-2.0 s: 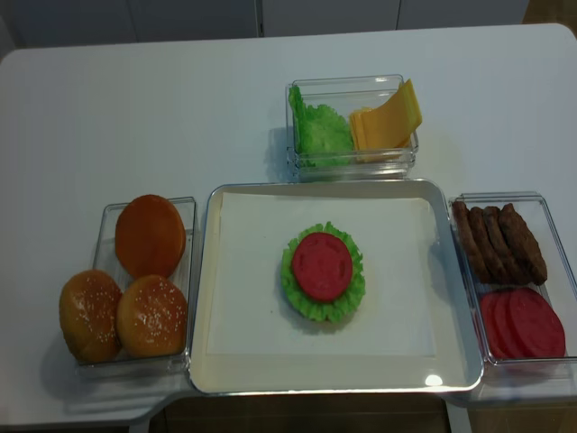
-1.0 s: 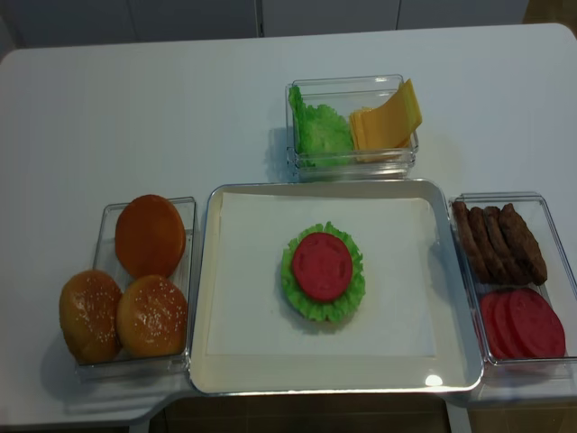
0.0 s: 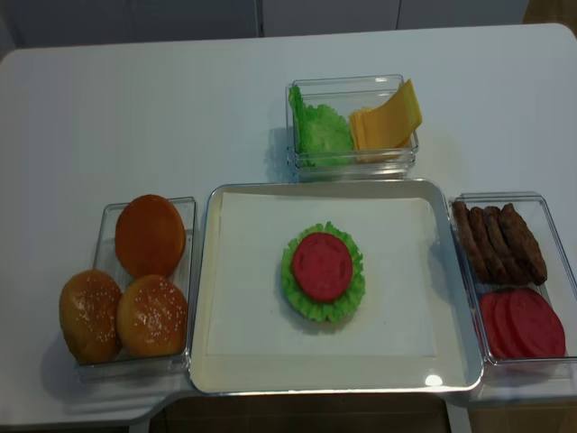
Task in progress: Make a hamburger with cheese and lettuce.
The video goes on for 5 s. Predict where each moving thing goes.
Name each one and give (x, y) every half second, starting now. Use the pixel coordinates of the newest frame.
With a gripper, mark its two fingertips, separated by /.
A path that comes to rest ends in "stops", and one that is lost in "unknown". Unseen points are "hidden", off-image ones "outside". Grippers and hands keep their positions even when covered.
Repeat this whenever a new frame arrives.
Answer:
brown burger patty: (471, 242) (471, 242) (471, 242) (471, 242) (471, 242) (471, 242) (471, 242) (471, 242) (471, 242) (477, 231) (488, 209)
black robot gripper: outside outside outside outside (464, 220)/(488, 212) (451, 236)/(474, 230) (454, 237)/(475, 231) (458, 237)/(475, 232) (460, 236)/(473, 232) (467, 217)/(480, 214) (480, 192)/(493, 189)

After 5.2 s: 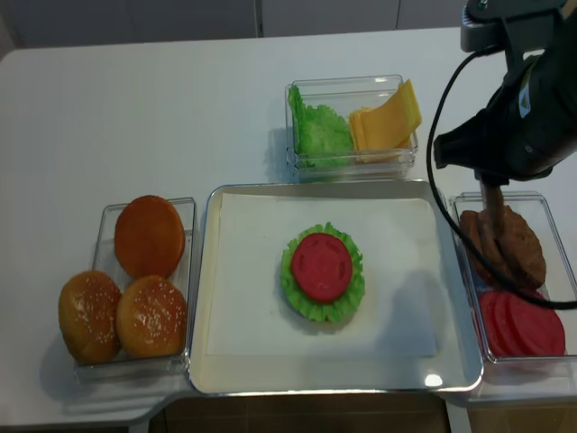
brown burger patty: (491, 200) (417, 214) (366, 231) (350, 250) (347, 249) (343, 247) (345, 247) (344, 251) (342, 254) (334, 264) (332, 266)
black robot gripper: (484, 185)/(498, 182) (409, 209)/(423, 205) (357, 231)/(370, 226) (339, 250)/(353, 245) (335, 250)/(349, 244) (330, 248)/(345, 242) (330, 249)/(346, 242) (328, 252)/(344, 244) (324, 254)/(342, 246) (314, 259)/(345, 247) (322, 257)/(354, 242)

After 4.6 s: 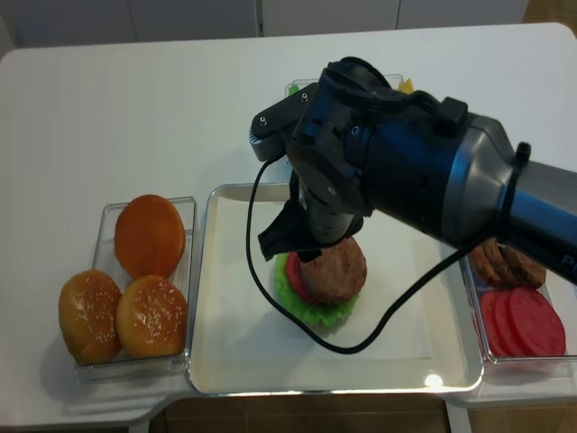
black robot gripper: (310, 261)/(345, 247) (328, 254)/(359, 240) (374, 227)/(400, 217) (373, 256)/(397, 246) (370, 269)/(393, 259) (372, 266)/(395, 256) (397, 237)/(423, 227) (470, 206)/(501, 199) (539, 187)/(573, 182) outside outside

